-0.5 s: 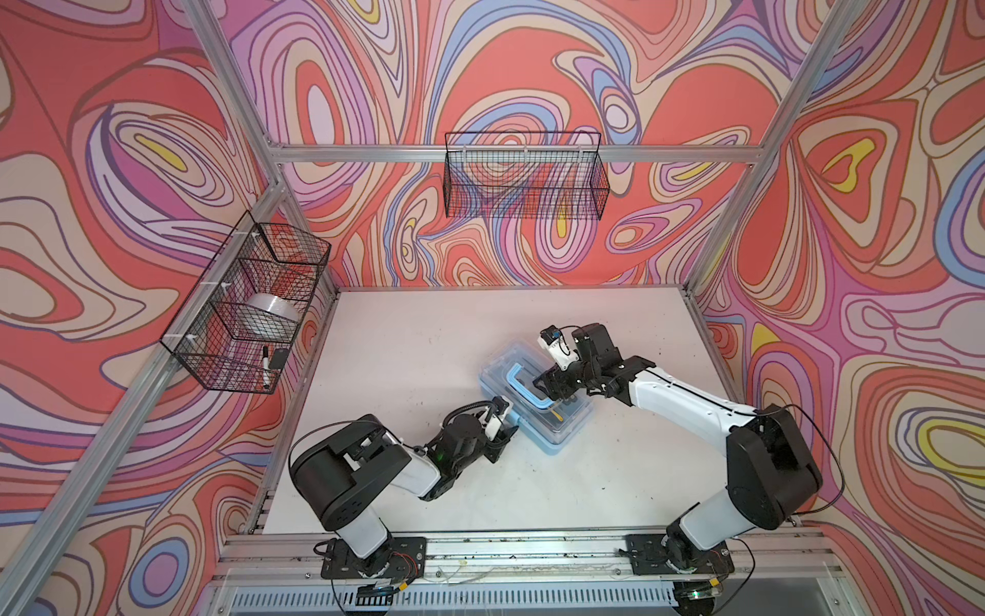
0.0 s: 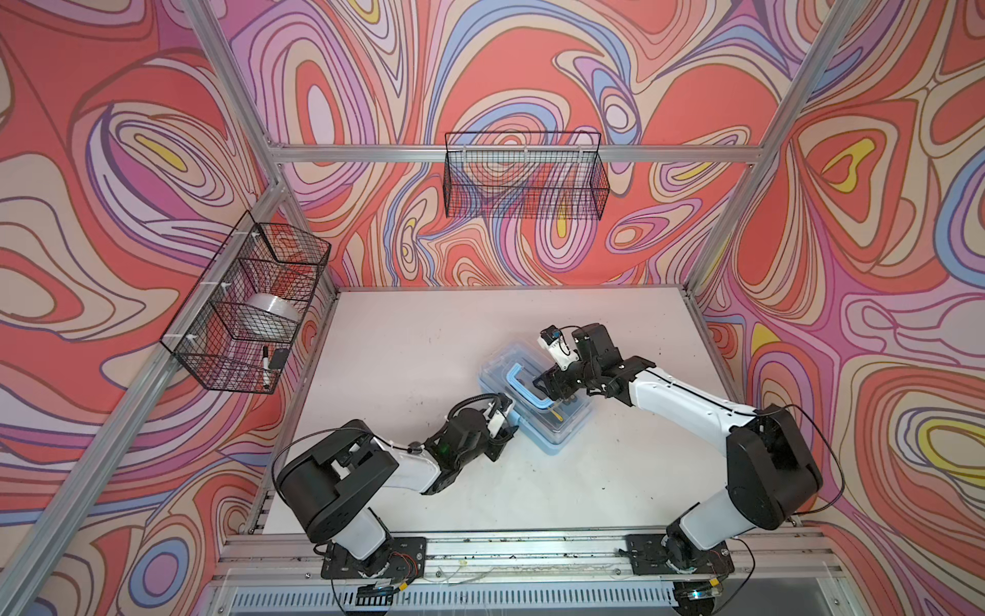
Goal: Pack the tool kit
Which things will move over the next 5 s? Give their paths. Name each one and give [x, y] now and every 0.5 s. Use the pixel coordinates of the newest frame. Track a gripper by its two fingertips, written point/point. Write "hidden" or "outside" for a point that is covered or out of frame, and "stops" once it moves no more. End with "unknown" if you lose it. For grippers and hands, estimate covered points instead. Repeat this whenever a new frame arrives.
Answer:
robot's left gripper: [504, 415]/[516, 427] [503, 415]/[515, 427] [503, 415]/[516, 427] [505, 414]/[517, 426] [506, 410]/[518, 422] [502, 411]/[514, 422] [498, 413]/[510, 425] [497, 412]/[510, 424] [501, 411]/[513, 423] [503, 406]/[515, 418] [488, 397]/[517, 421]

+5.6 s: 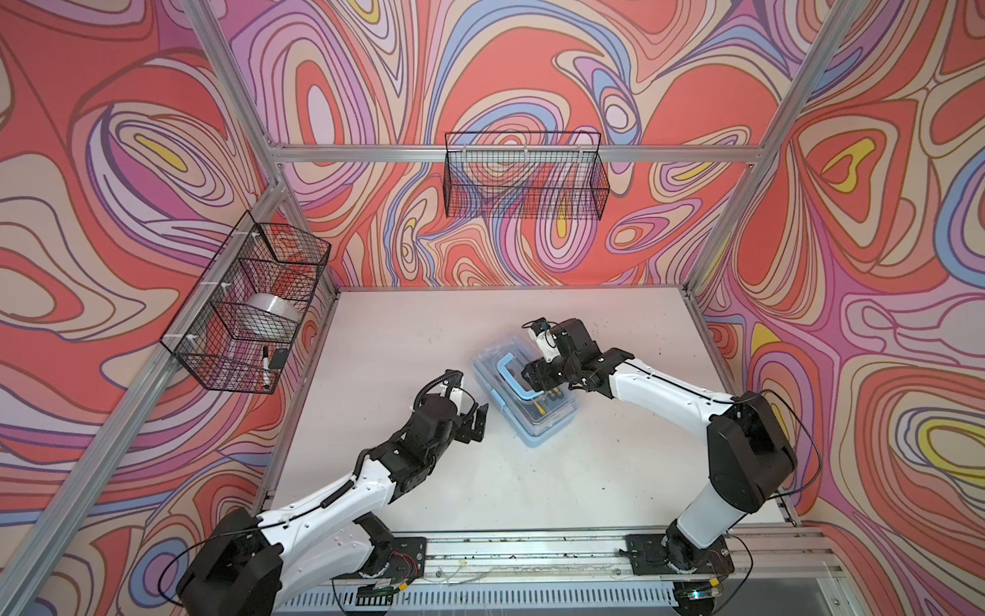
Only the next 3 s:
robot's left gripper: [447, 395]/[485, 405] [410, 401]/[450, 400] [387, 403]/[428, 396] [369, 398]/[410, 387] [362, 389]/[404, 381] [361, 387]/[400, 380] [372, 377]/[409, 373]
robot's right gripper: [524, 375]/[548, 364] [562, 355]/[593, 347] [609, 364]/[646, 363] [624, 377]/[661, 380] [622, 358]/[658, 362] stops

